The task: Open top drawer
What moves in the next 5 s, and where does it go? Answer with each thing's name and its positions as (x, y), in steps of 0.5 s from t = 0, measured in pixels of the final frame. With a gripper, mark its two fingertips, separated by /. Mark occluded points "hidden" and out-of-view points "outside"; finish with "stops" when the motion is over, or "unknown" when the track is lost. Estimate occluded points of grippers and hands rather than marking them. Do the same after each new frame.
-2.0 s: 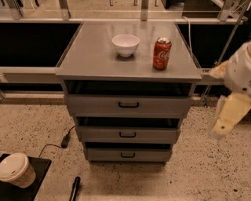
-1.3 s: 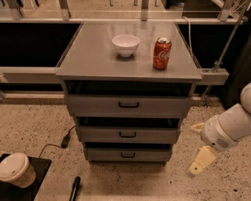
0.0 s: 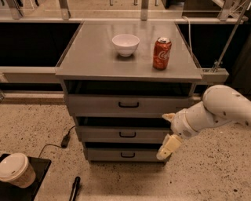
robot gripper with yellow fingers: (163, 116)/(159, 158) (160, 103)/(154, 147) (162, 97)/(153, 140) (165, 93)/(155, 134) (166, 87)/(156, 128) (163, 89)/(153, 126) (162, 89)/(152, 124) (162, 89)/(151, 119) (160, 93)/(154, 110) stops

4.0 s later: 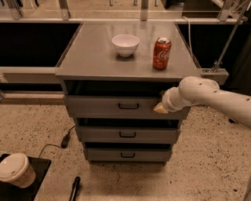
gray drawer with black handle: (128, 100) (128, 100) (128, 100) (128, 103) (127, 104) (127, 105) (127, 106) (127, 107) (127, 109) stops
robot gripper with yellow fingers: (160, 93)/(154, 110) (160, 95)/(154, 110) (160, 95)/(154, 110) (157, 99)/(154, 110) (156, 102)/(154, 111) (157, 104)/(155, 113) (157, 106)/(156, 115) (158, 108)/(156, 118) (158, 111)/(157, 121) (159, 113)/(158, 122) (159, 114)/(158, 123)

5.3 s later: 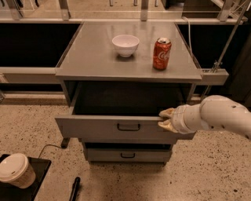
gray drawer with black handle: (127, 111) (127, 112) (127, 113) (127, 114) (127, 114) (127, 116) (127, 117) (127, 117) (127, 118) (127, 119) (127, 120)
robot gripper with yellow fingers: (159, 114)/(158, 124) (160, 117)/(159, 127) (160, 119)/(160, 128) (161, 120)/(160, 129) (161, 121)/(160, 130) (162, 123)/(161, 133) (163, 125)/(162, 135) (163, 125)/(162, 135) (163, 127)/(162, 137) (164, 130)/(163, 140) (165, 132)/(164, 142)

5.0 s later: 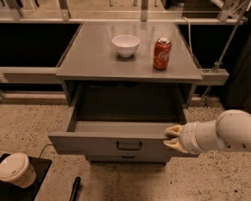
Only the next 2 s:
robot gripper with yellow fingers: (165, 132)/(164, 142) (165, 134)/(164, 144) (165, 134)/(164, 144) (167, 130)/(164, 150) (173, 121)/(166, 168)

